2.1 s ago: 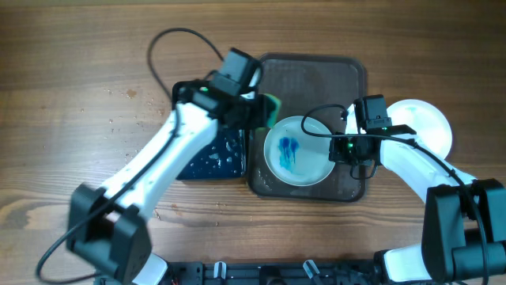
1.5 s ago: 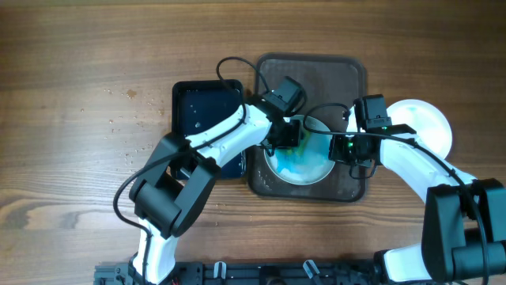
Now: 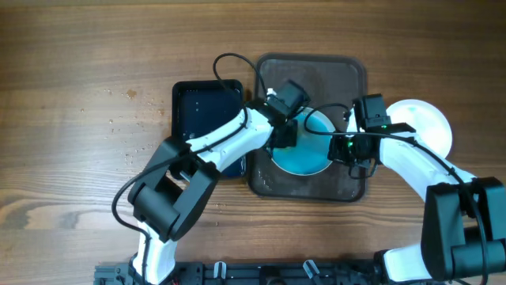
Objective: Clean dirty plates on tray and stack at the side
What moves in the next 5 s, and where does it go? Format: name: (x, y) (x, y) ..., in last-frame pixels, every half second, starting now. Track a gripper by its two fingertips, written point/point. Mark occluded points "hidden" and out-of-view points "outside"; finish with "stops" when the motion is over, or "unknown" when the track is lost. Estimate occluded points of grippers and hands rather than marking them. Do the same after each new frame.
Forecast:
green and yellow sponge: (286, 137) (287, 136) (287, 134) (295, 139) (308, 149) (252, 141) (212, 141) stops
white plate: (303, 141) (302, 141) (301, 141) (301, 143) (300, 146) (298, 146) (288, 142) (245, 117) (227, 99) stops
robot's left gripper: (283, 139)/(283, 139) (317, 156)/(317, 156) (274, 145)/(274, 145) (309, 130)/(309, 130) (300, 153)/(300, 153) (262, 136)/(262, 136) (185, 150)/(220, 138) (142, 131)/(177, 109) stops
robot's right gripper: (332, 155)/(333, 155) (333, 155)/(334, 155) (332, 154)/(332, 154) (333, 154)/(333, 154) (333, 154)/(334, 154) (332, 154)/(332, 154) (336, 158)/(336, 158) (268, 109)/(269, 109) (256, 96)/(257, 96) (250, 94)/(250, 94) (251, 91)/(251, 91)

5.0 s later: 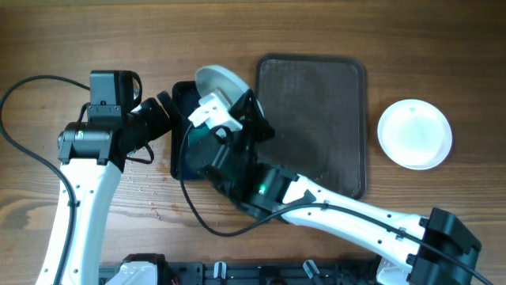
white plate: (229, 96) (284, 76) (344, 84) (384, 111) (416, 133) stops
robot's left gripper: (142, 131)/(177, 109) (142, 131)/(177, 109) (142, 131)/(177, 109) (142, 131)/(177, 109) (142, 131)/(177, 109) (142, 131)/(177, 109) (142, 131)/(177, 109) (142, 131)/(177, 109) (127, 142)/(170, 145) (145, 151)/(182, 151) (145, 151)/(182, 151)
robot's right gripper: (251, 91)/(251, 91) (275, 86)/(275, 86) (456, 137)/(456, 138) (362, 108)/(391, 112) (369, 99)/(402, 117) (370, 155)/(398, 170) (347, 153)/(389, 141) stops

